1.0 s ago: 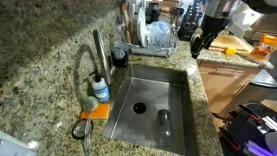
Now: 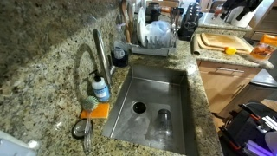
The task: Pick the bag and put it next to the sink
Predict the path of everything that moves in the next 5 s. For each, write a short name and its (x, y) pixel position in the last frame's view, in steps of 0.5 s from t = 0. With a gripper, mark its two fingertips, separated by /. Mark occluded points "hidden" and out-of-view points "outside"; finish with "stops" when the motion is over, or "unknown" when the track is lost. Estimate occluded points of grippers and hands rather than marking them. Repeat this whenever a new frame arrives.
orange snack bag: (264, 49) (264, 49) (264, 49) (264, 49) (264, 49) (264, 49) (264, 49) (264, 49) (267, 50) (269, 45) (270, 40)
gripper: (236, 19)/(222, 18) (266, 2)/outside outside outside outside outside outside outside/(266, 43) outside/(275, 46) outside outside

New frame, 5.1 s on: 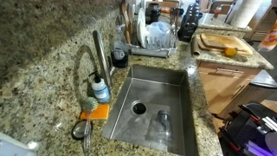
orange snack bag: (271, 38) (268, 45) (273, 52) (270, 54) (254, 52) (235, 52) (220, 54) (208, 55) (206, 57) (201, 58) (196, 59)
gripper: outside (273, 36)/(272, 36) outside (275, 40)/(275, 40) (265, 38)/(265, 38) (219, 42)/(218, 42) (212, 43)/(212, 43) (204, 47)/(204, 47) (201, 50)/(201, 50) (187, 48)/(187, 48) (189, 51)/(189, 51)

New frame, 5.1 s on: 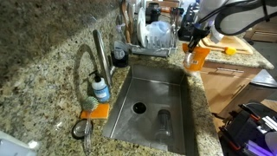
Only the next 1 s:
gripper: (190, 51)/(190, 51) (194, 44)/(189, 48) (223, 10)/(207, 20)

